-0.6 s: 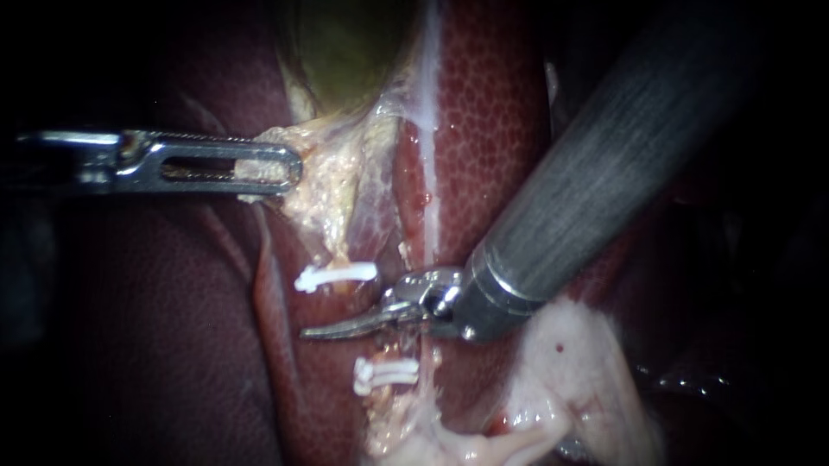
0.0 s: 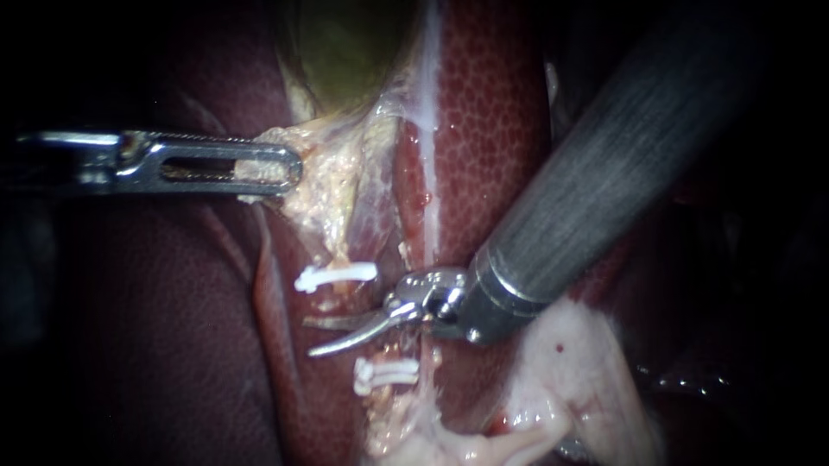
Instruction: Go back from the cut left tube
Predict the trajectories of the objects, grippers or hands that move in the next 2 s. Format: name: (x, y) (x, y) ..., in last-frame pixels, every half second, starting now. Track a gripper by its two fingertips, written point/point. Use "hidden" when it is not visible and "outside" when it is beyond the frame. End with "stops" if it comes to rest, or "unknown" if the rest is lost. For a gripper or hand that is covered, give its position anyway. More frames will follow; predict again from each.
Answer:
right gripper (curved scissors): (303, 322)/(310, 353) (315, 321)/(326, 366) (384, 282)/(396, 336) (453, 243)/(465, 307) (495, 220)/(506, 289)

